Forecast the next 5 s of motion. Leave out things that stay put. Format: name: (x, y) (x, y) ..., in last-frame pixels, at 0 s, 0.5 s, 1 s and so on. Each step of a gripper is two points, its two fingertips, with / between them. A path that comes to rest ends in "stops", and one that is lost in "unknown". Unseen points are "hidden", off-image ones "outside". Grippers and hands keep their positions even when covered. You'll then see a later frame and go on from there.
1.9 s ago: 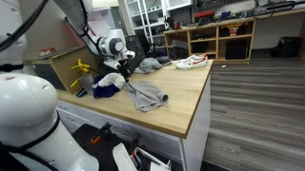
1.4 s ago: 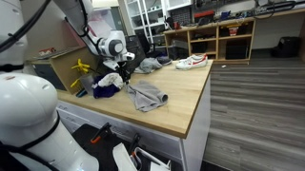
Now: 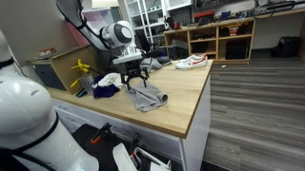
gripper: (145, 87)/(130, 90) (142, 90)/(127, 94) (144, 91)/(129, 94) (144, 92)/(129, 95) (144, 93)/(129, 96) (142, 99)/(127, 102) (141, 105)/(127, 110) (143, 100)/(131, 105) (139, 101)/(134, 103) (137, 100)/(137, 100) (138, 103)/(137, 103)

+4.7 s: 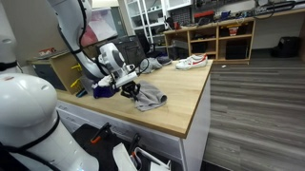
gray cloth: (144, 95) (148, 97) (152, 99) stops
gripper: (137, 100)/(137, 100) (139, 104)/(138, 104) (146, 100)/(144, 101) (150, 93)/(142, 99) (153, 92)/(139, 100) (151, 95)/(136, 101) (153, 92)/(139, 98) (152, 91)/(139, 96) (150, 91)/(137, 94) (147, 90)/(137, 91) (141, 88)/(139, 88)

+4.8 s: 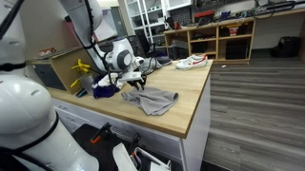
gray cloth: (152, 100) (152, 100) (151, 99) (149, 96) (147, 94) stops
gripper: (144, 88)/(139, 89) (139, 90)/(139, 90) (140, 89)/(140, 89) (138, 86)/(138, 86) (136, 84)/(135, 84) (136, 84)/(129, 86) (138, 79)/(127, 82) (139, 75)/(126, 78) (143, 77)/(130, 81) (144, 84)/(131, 87) (144, 82)/(131, 86)

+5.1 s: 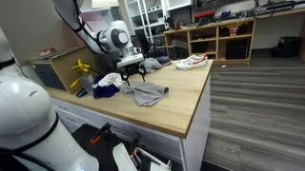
gripper: (144, 81)/(130, 85) (145, 79)/(132, 84) (144, 79)/(131, 84) (140, 82)/(128, 86) (141, 84)/(128, 89) (141, 87)/(127, 92) (142, 91)/(128, 95) (146, 96)/(132, 101) (144, 102)/(132, 106) (140, 105)/(136, 106) (139, 104)/(139, 104)

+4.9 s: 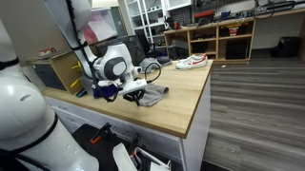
gripper: (139, 104)/(139, 104) (137, 102)/(137, 102) (143, 99)/(138, 102) (145, 101)/(138, 104) (142, 104)/(141, 104) (138, 100)/(138, 100) (137, 94)/(137, 94) (144, 88)/(144, 88) (149, 90)/(149, 90) (149, 94)/(149, 94) (152, 95)/(150, 97)

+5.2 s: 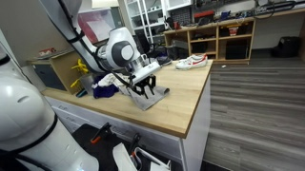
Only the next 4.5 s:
gray cloth: (146, 95) (146, 95) (146, 95) (146, 95) (146, 95) (146, 95) (146, 94) (149, 93) (160, 90) (163, 89)
gripper: (153, 94)/(148, 97) (151, 84)/(138, 91) (149, 85)/(137, 89) (153, 87)/(141, 88) (150, 86)/(142, 86) (147, 84)/(146, 84) (151, 86)/(151, 86) (154, 85)/(154, 85) (164, 82)/(164, 82) (169, 81)/(166, 81)

